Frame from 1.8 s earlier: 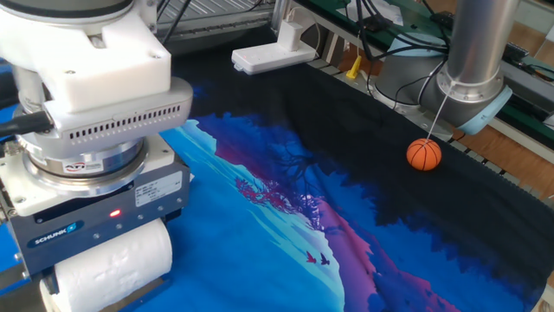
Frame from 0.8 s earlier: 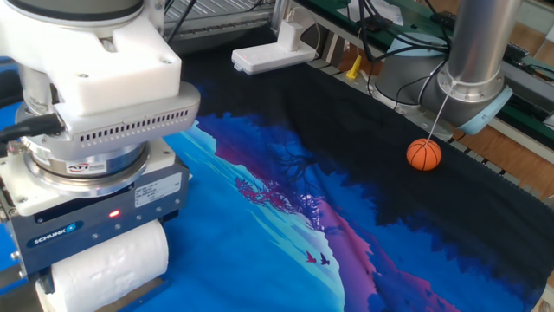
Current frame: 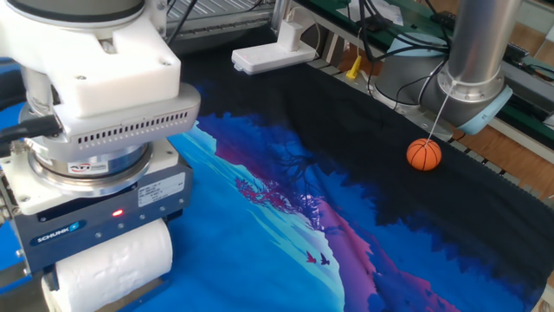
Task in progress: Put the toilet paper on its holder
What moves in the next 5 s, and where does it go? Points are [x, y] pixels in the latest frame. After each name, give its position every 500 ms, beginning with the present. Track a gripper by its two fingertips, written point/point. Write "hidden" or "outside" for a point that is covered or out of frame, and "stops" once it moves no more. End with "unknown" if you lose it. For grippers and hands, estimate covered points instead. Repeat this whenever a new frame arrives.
white toilet paper roll: [111, 269] [107, 272] [105, 274] [90, 279] [71, 284] [74, 285] [83, 284] [83, 284] [76, 289] [65, 293] [70, 287]
metal toilet paper holder: [111, 289] [109, 291] [108, 292] [102, 293] [95, 294] [96, 294] [98, 294] [98, 294] [96, 295] stops
robot gripper: [55, 289]/[161, 245] [49, 291]/[157, 249] [45, 293]/[155, 252] [26, 299]/[142, 258] [6, 305]/[125, 262] [9, 306]/[129, 263] [18, 306]/[137, 262] [19, 306]/[138, 262] [11, 310]/[130, 266] [1, 310]/[121, 270] [5, 310]/[125, 263]

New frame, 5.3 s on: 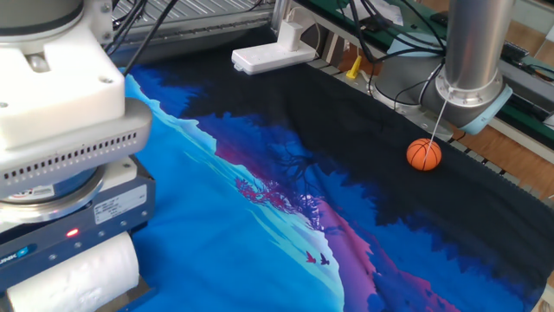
white toilet paper roll: [74, 282] [65, 288] [46, 291] [35, 291] [48, 284] [46, 283] [44, 281] [40, 285] [43, 283] [54, 278] [66, 275]
metal toilet paper holder: [93, 295] [90, 296] [80, 296] [74, 295] [76, 294] [75, 294] [73, 294] [70, 296] [70, 295] [75, 292] [82, 290]
robot gripper: [9, 308]/[129, 257] [0, 310]/[119, 263] [0, 310]/[101, 267] [0, 310]/[91, 268] [0, 308]/[102, 261] [0, 307]/[100, 259] [0, 306]/[97, 257] [0, 309]/[94, 261] [0, 306]/[96, 259] [1, 301]/[107, 255] [1, 298]/[120, 251]

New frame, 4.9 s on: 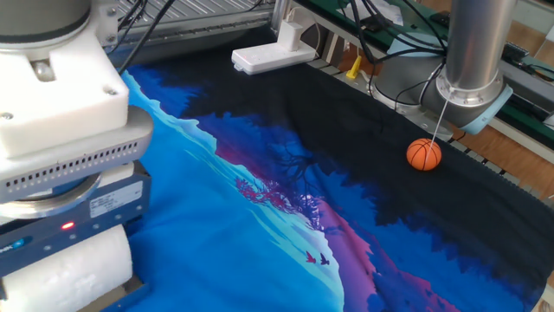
white toilet paper roll: [68, 274] [62, 278] [56, 276] [50, 263] [49, 251] [55, 252] [61, 259] [61, 267] [47, 270] [38, 273] [44, 278]
metal toilet paper holder: [82, 289] [79, 292] [76, 290] [73, 278] [69, 264] [70, 266] [73, 274] [73, 280] [66, 280] [64, 278] [65, 285]
robot gripper: [2, 296]/[121, 250] [0, 302]/[116, 254] [0, 299]/[111, 252] [0, 286]/[106, 240] [0, 274]/[105, 227] [0, 277]/[109, 228] [1, 284]/[115, 235] [0, 290]/[115, 243] [0, 290]/[104, 248] [0, 289]/[95, 252] [0, 295]/[101, 258]

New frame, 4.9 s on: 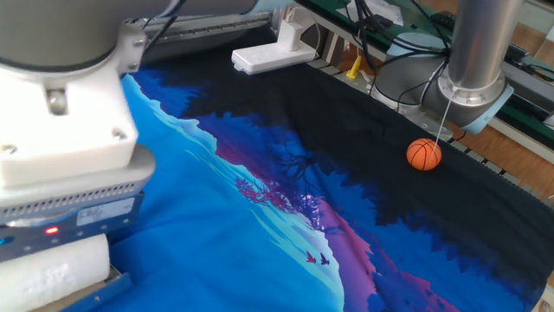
white toilet paper roll: [43, 275] [45, 291] [26, 303] [18, 304] [17, 306] [19, 307] [22, 310] [22, 310] hidden hidden hidden
metal toilet paper holder: [65, 283] [66, 296] [60, 300] [58, 299] [58, 299] [59, 300] [58, 307] [56, 310] hidden hidden hidden
robot gripper: [0, 292]/[100, 255] [0, 309]/[102, 271] [0, 310]/[81, 288] [0, 310]/[72, 290] [0, 310]/[71, 292] [0, 310]/[74, 294] [0, 310]/[80, 310] [0, 310]/[92, 310] [0, 310]/[102, 310] [0, 310]/[113, 310] [0, 310]/[124, 310]

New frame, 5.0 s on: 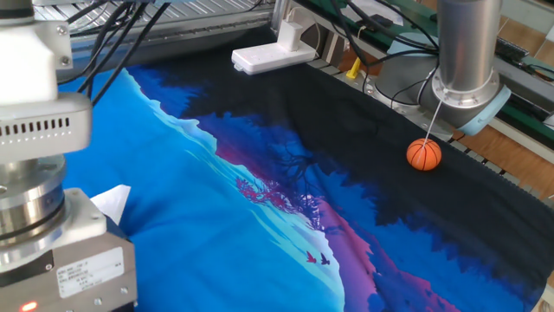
robot gripper: [0, 310]/[124, 310] [10, 310]/[163, 310] [20, 310]/[203, 310] [52, 310]/[243, 310] [109, 310]/[270, 295] [144, 310]/[272, 261] [183, 279]/[279, 233] [183, 227]/[266, 203] [146, 193]/[224, 199] [100, 181]/[169, 214] [88, 182]/[146, 225]

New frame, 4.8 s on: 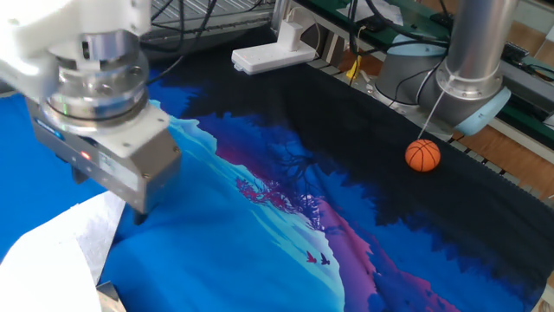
robot gripper: [78, 180]/[138, 222] [104, 185]/[156, 231] [129, 190]/[175, 238] [142, 195]/[192, 244] [145, 200]/[194, 250] [148, 202]/[195, 252] [153, 203]/[202, 254] [145, 217]/[191, 268] [123, 233]/[167, 283] [122, 231]/[166, 278] [135, 217]/[180, 262]

